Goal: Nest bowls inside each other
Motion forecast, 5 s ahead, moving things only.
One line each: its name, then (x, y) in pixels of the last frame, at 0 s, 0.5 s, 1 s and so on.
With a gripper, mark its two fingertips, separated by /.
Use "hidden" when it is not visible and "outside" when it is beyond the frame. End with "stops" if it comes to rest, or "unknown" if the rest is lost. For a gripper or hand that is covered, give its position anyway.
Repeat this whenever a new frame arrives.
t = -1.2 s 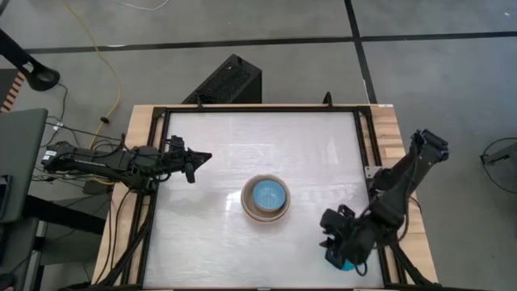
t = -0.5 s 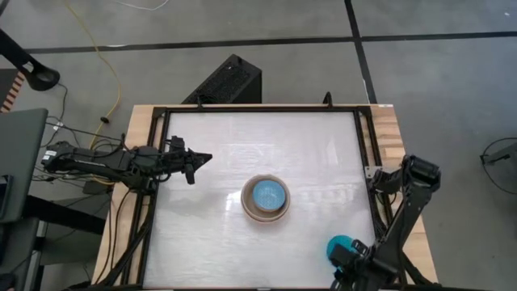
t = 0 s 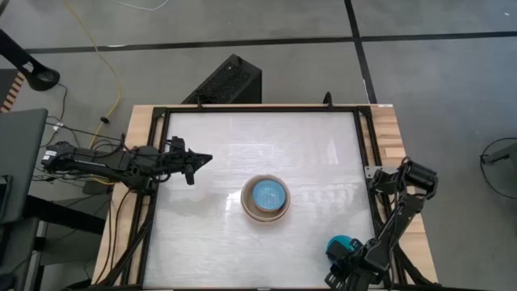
teal bowl: (343, 253) (325, 247) (300, 215) (275, 191) (267, 196) (267, 198) stops
robot's left gripper: (213, 156)/(213, 156) (213, 156)/(213, 156) (213, 156)/(213, 156) (213, 156)/(213, 156) (213, 156)/(213, 156) (213, 158)/(213, 158) (218, 176)/(218, 176) (238, 196)/(238, 196) (248, 198)/(248, 198) (249, 200)/(249, 200) (239, 178)/(239, 178)
robot's right gripper: (332, 271)/(337, 263) (315, 263)/(315, 263) (292, 222)/(292, 222) (271, 200)/(271, 200) (261, 223)/(261, 223) (259, 216)/(260, 211) (255, 219)/(258, 208) (265, 202)/(268, 194) (273, 207)/(276, 200) (276, 203)/(279, 196) (297, 195)/(301, 187)

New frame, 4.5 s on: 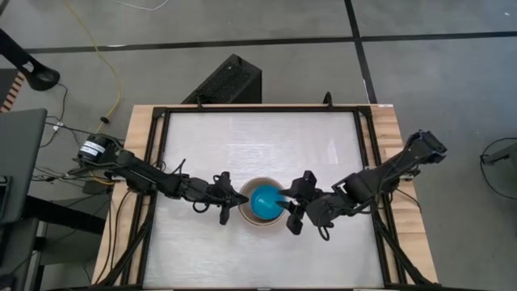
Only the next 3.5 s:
robot's left gripper: (249, 200)/(249, 200) (239, 178)/(239, 178) (218, 170)/(218, 170) (217, 169)/(217, 169) (217, 158)/(217, 158) (218, 160)/(218, 160) (215, 163)/(215, 163) (214, 163)/(214, 163)
robot's right gripper: (276, 203)/(279, 196) (297, 195)/(301, 187) (319, 184)/(319, 184) (323, 178)/(323, 178) (322, 171)/(322, 171) (318, 174)/(318, 174) stops

